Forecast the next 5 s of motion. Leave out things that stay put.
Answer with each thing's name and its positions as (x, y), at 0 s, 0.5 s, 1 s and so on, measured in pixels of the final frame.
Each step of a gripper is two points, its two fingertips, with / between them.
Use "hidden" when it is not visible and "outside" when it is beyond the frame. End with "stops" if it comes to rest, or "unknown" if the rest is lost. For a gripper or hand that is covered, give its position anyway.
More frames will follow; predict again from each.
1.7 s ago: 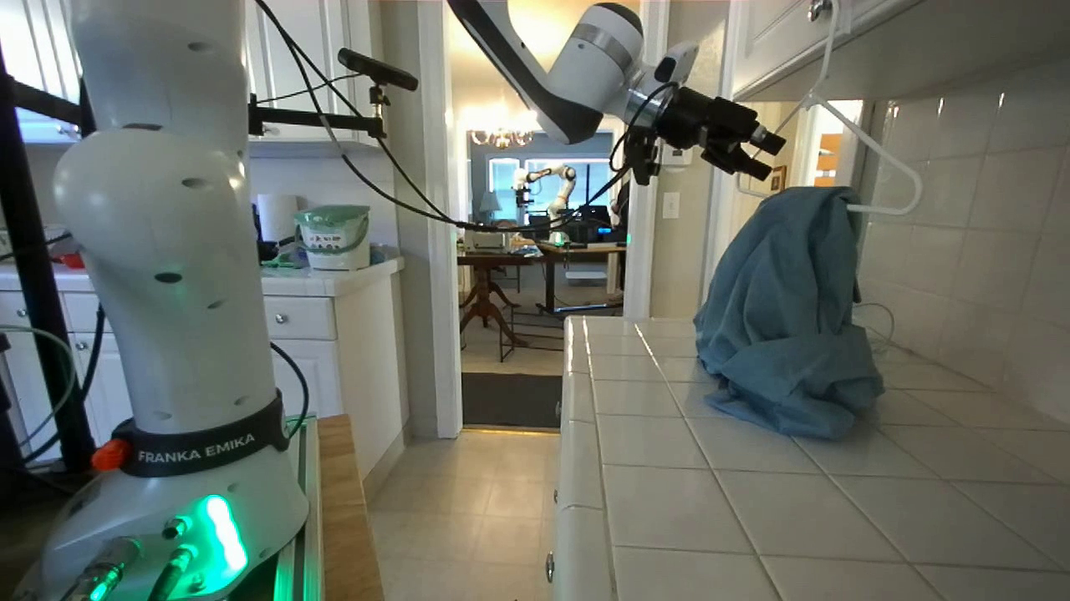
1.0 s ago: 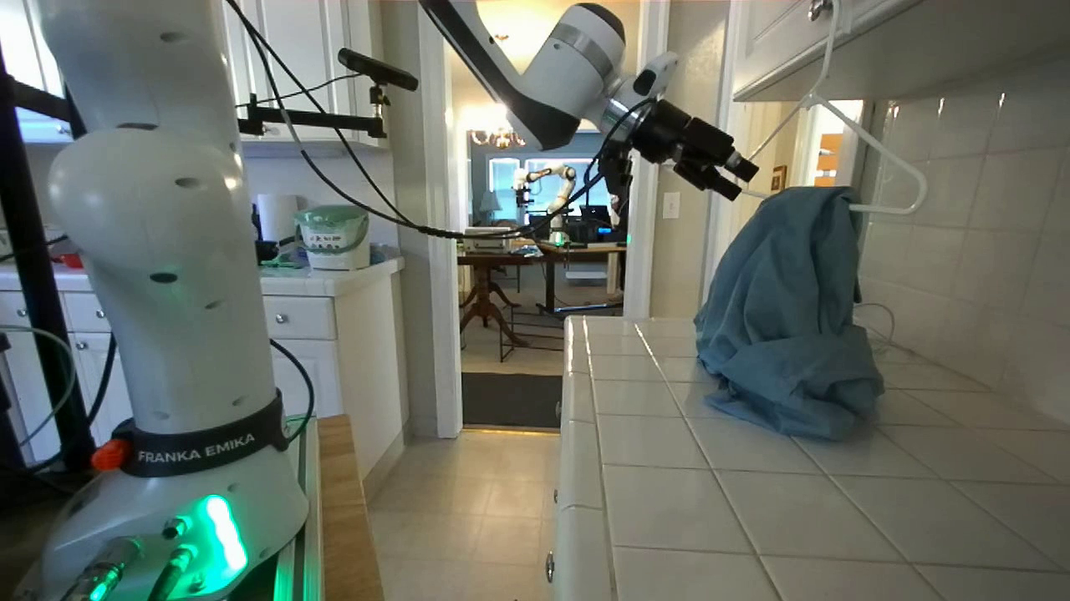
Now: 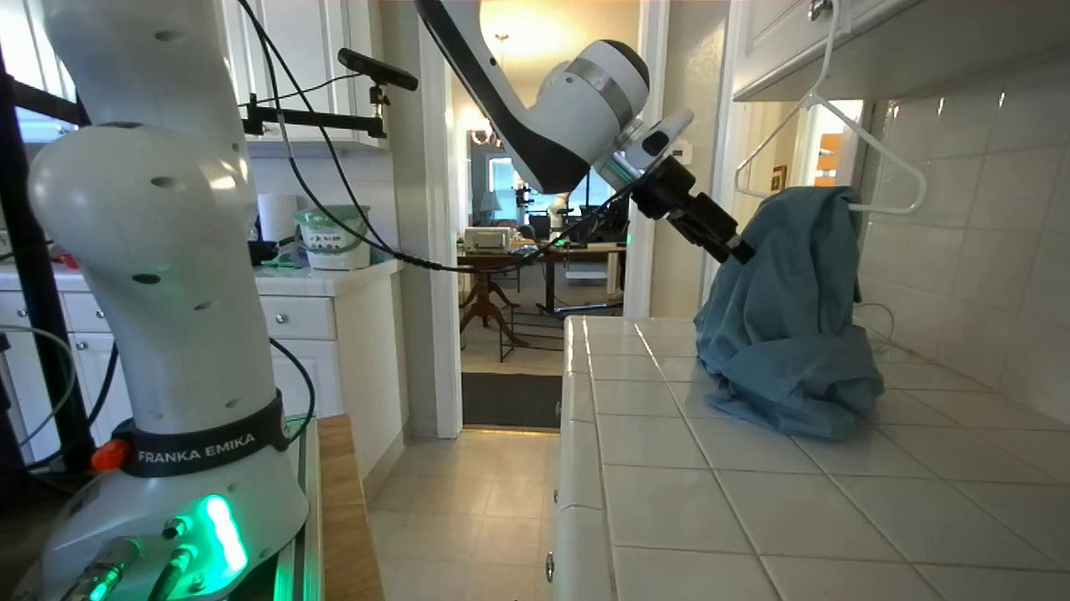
blue cloth: (789, 321) (789, 321) (792, 321) (796, 320) (799, 313) (802, 303) (806, 291) (813, 278) (819, 264) (831, 270) (834, 281)
white plastic hanger: (824, 142) (824, 142) (826, 142) (829, 142) (834, 141) (838, 140) (842, 140) (848, 138) (854, 137) stops
gripper: (747, 257)/(725, 257) (748, 289)/(722, 282) (752, 319)/(735, 313) (757, 321)/(756, 321) (768, 299)/(768, 299) (780, 238)/(780, 238) (789, 186)/(788, 186) (810, 140)/(810, 140) (846, 118)/(846, 118) (885, 140)/(885, 140) (905, 173)/(905, 173)

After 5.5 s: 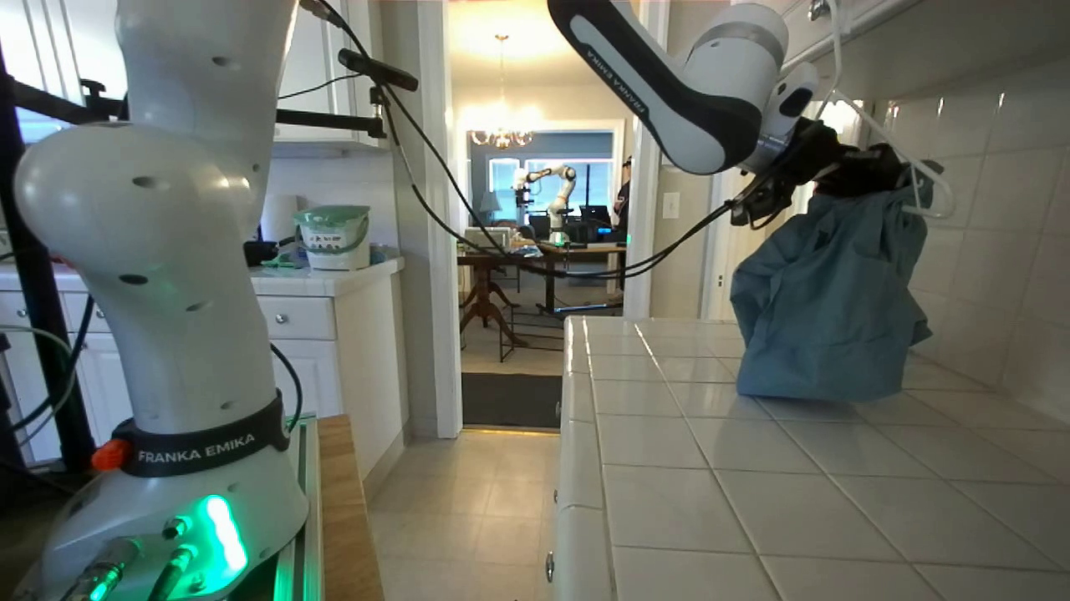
blue cloth: (831, 284) (817, 292) (806, 296) (803, 289) (789, 276) (772, 273) (774, 280) (803, 293) (829, 298) (823, 298) (812, 297)
white plastic hanger: (854, 139) (846, 142) (840, 144) (834, 145) (823, 145) (812, 146) (815, 145) (838, 139) (857, 133) (849, 135) (837, 138)
gripper: (911, 196)/(910, 196) (897, 207)/(897, 207) (871, 220)/(870, 220) (895, 207)/(873, 214) (893, 185)/(849, 200) (877, 187)/(834, 195) (866, 204)/(826, 203) (900, 203)/(879, 208) (904, 194)/(903, 194) (886, 167)/(885, 167) (866, 168)/(856, 173)

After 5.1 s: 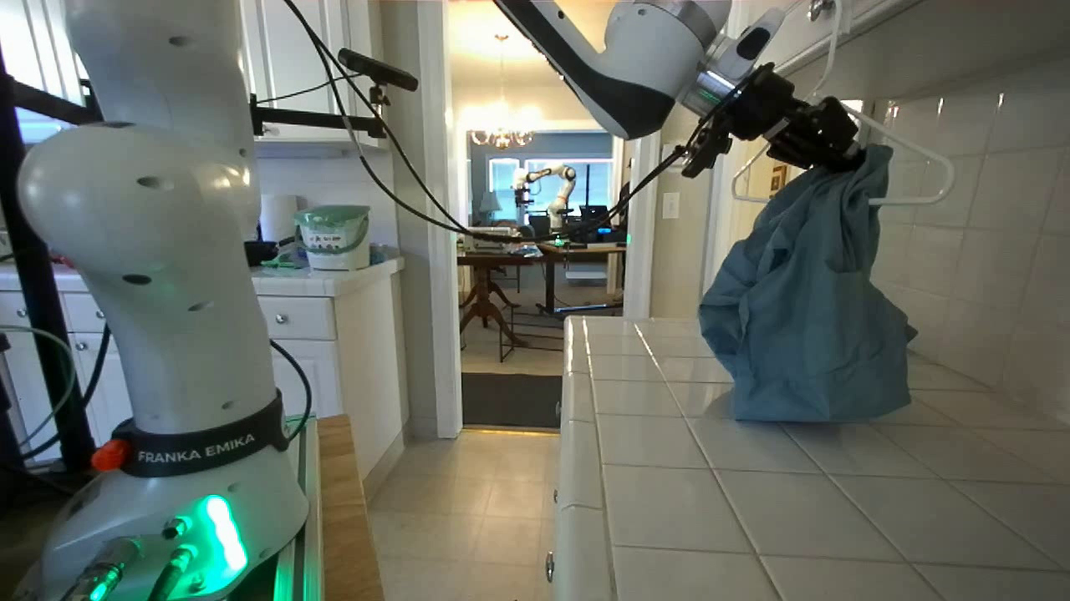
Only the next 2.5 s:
gripper: (867, 166)/(853, 172) (837, 161)/(805, 174) (786, 175)/(758, 183) (755, 156)/(730, 165) (723, 141)/(704, 149) unknown

